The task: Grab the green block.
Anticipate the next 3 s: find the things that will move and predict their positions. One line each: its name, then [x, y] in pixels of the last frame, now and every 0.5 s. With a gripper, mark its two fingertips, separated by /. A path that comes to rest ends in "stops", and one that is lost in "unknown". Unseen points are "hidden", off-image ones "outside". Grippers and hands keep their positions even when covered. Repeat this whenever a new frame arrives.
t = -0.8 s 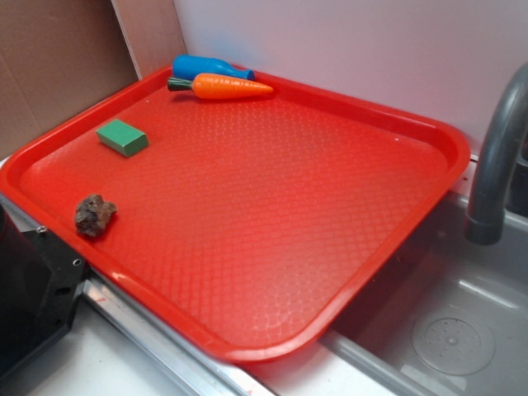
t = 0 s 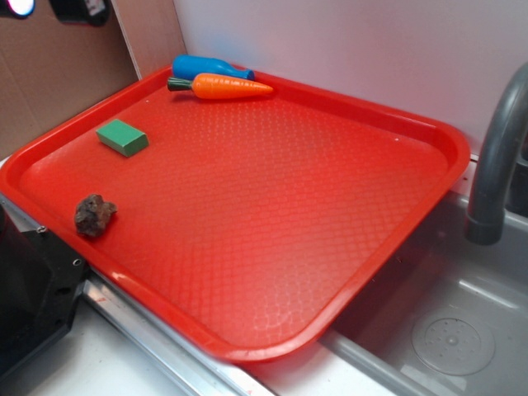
green block: [122, 138] [122, 138] [122, 138] [119, 134] [120, 132] [120, 106] [112, 63]
robot's right gripper: [25, 25]/[84, 31] [65, 55]/[128, 44] [75, 99]/[132, 81] [84, 151]/[137, 131] [101, 149]/[152, 132] [114, 148]/[142, 138] [106, 98]/[138, 85]

